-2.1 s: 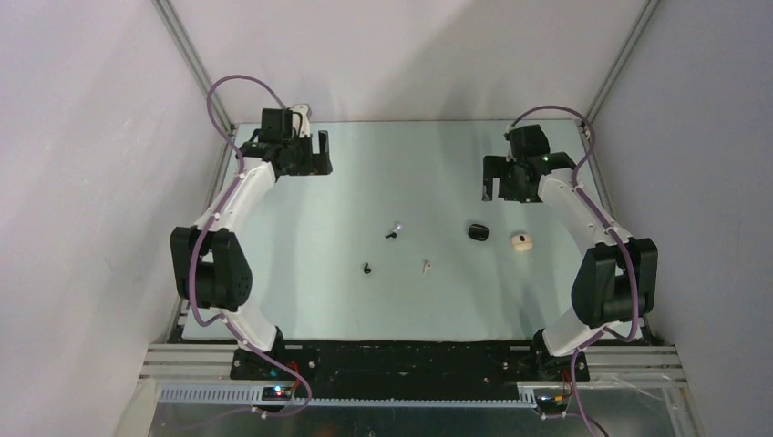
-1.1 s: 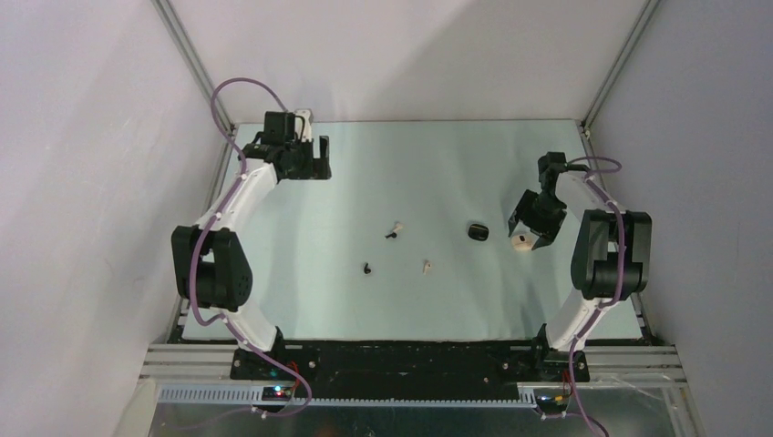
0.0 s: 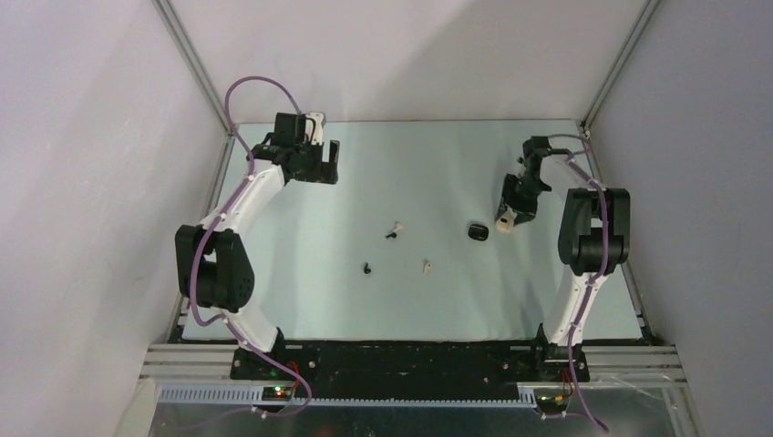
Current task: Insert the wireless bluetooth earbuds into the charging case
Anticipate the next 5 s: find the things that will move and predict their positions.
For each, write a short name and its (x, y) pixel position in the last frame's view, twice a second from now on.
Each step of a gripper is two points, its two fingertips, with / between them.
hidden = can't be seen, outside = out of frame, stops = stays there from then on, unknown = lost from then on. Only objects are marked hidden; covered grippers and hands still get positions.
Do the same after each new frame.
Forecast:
cream charging case: (506, 221) (467, 221) (444, 221) (443, 220) (440, 218) (440, 218) (440, 218) (430, 202) (405, 160) (387, 132) (384, 135)
robot's left gripper: (306, 174)/(336, 177) (309, 175)/(338, 179) (310, 177)/(339, 180) (311, 180)/(340, 183) (309, 185)/(338, 187) (310, 184)/(338, 186) (313, 182)/(341, 183) (319, 167)/(346, 169) (345, 116)/(365, 120) (372, 129)/(381, 132) (381, 133)/(384, 134)
robot's right gripper: (497, 219)/(511, 223) (436, 212)/(443, 202) (439, 231)/(446, 207) (439, 223)/(454, 205) (444, 227)/(455, 209) (441, 226)/(449, 211) (443, 229)/(451, 214) (443, 224)/(448, 215) (403, 148)/(411, 137) (385, 141)/(393, 130) (381, 145)/(388, 133)

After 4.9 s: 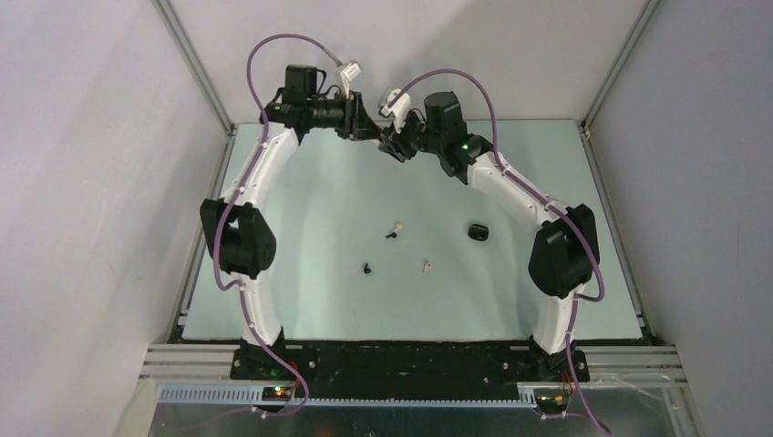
cream charging case: (384, 135) (384, 135) (383, 135) (375, 161) (381, 179) (380, 191) (378, 191) (377, 187) stops
robot's left gripper: (380, 133)/(384, 135) (381, 133)/(386, 135) (381, 135)/(384, 136) (373, 162)/(374, 166) (381, 178)/(381, 185) (381, 191)/(381, 199) stops
robot's right gripper: (381, 145)/(388, 133) (381, 142)/(388, 130) (380, 144)/(389, 130) (408, 148)/(418, 126) (411, 178)/(411, 156) (391, 196)/(388, 171) (382, 207)/(379, 183) (386, 192)/(388, 171) (391, 184)/(393, 163) (391, 186)/(393, 170) (388, 184)/(388, 181)

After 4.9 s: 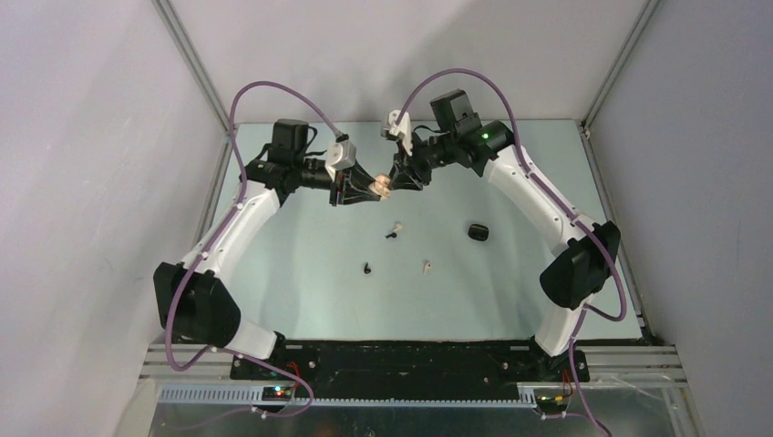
cream charging case: (380, 186) (383, 184) (405, 191) (401, 195) (393, 196) (390, 197) (389, 198) (388, 197) (387, 197) (381, 202) (371, 209)
robot's left gripper: (382, 189)/(381, 197) (379, 180)/(381, 194) (367, 180)/(377, 188) (384, 187)/(389, 187) (392, 191)/(395, 189) (392, 192)/(395, 189) (392, 191)/(394, 189) (392, 190)/(394, 189) (389, 189)/(391, 188) (373, 192)/(374, 191) (368, 204)/(369, 204)
robot's right gripper: (388, 187)/(389, 177) (392, 180)/(392, 180) (416, 183)/(416, 183) (409, 183)/(409, 183) (399, 181)/(399, 181) (396, 183)/(396, 183) (397, 184)/(397, 184) (399, 190)/(394, 174) (430, 180)/(432, 156) (449, 251)/(449, 241) (438, 264)/(435, 252)

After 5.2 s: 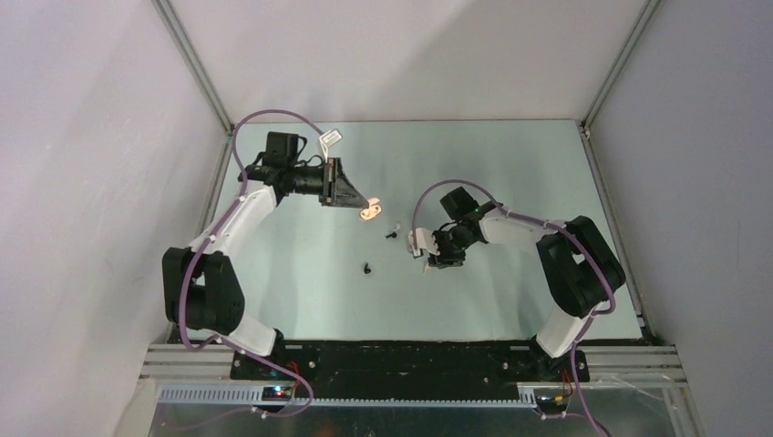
cream earbud: (426, 266) hidden (428, 268) hidden (475, 278) stops
robot's right gripper: (438, 267)/(435, 255) (431, 269)/(428, 261) (429, 267)/(427, 264) (466, 270)/(464, 267) (479, 276)/(477, 273) (464, 269)/(461, 258) (472, 261)/(476, 252) (466, 265)/(469, 256) (466, 268)/(469, 258) (469, 275)/(471, 267) (470, 276)/(471, 269)

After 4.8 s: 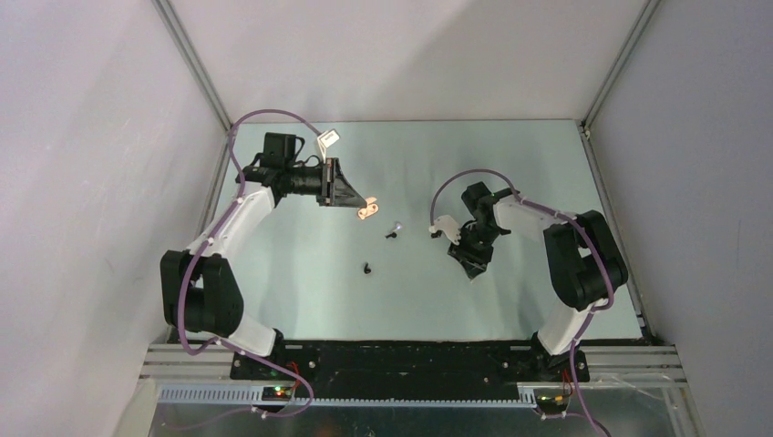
cream charging case: (367, 209) (367, 209) (372, 206) (386, 198) (397, 193) (398, 199) (399, 204) stops
cream earbud: (470, 274) (468, 277) (459, 262) (438, 219) (419, 186) (409, 193) (407, 198) (407, 201) stops
robot's left gripper: (364, 204)/(366, 204) (364, 204)/(366, 204) (364, 204)/(366, 204) (375, 194)/(377, 194) (394, 187)/(395, 187) (396, 195)/(397, 194) (396, 199)/(397, 198) stops
robot's right gripper: (469, 277)/(471, 269) (468, 275)/(470, 271) (466, 273)/(467, 270) (447, 207)/(447, 203) (416, 188)/(417, 184) (408, 195)/(408, 192) (408, 200)/(408, 196) (409, 203)/(409, 200) stops

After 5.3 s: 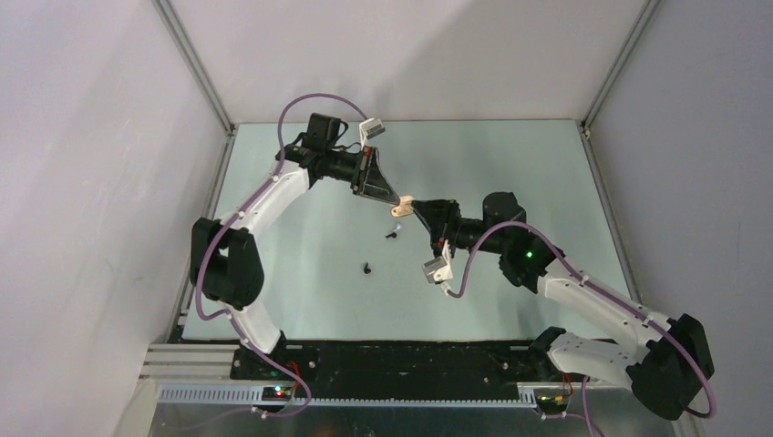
cream charging case: (403, 208) (403, 209) (400, 208) (370, 194) (338, 204) (328, 208) (325, 209) (328, 209) (332, 208) (341, 205) (390, 193)
cream earbud: (409, 206) (409, 209) (399, 271) (391, 267) (391, 267) (391, 267) (391, 269) hidden hidden hidden hidden
robot's left gripper: (401, 202)/(401, 202) (401, 204)/(401, 203) (401, 204)/(401, 203) (359, 185)/(362, 183) (335, 198)/(338, 197) (327, 201)/(331, 200) (323, 203)/(327, 201) (323, 203)/(326, 201) (323, 203)/(327, 201) (341, 200)/(345, 198) (392, 189)/(395, 188)
robot's right gripper: (413, 207)/(412, 204) (418, 213)/(415, 207) (418, 219)/(416, 215) (431, 238)/(429, 221) (401, 248)/(404, 239) (395, 266)/(400, 259) (391, 266)/(397, 259) (391, 269)/(396, 263) (392, 268)/(394, 265) (405, 232)/(406, 228) (416, 195)/(416, 191)

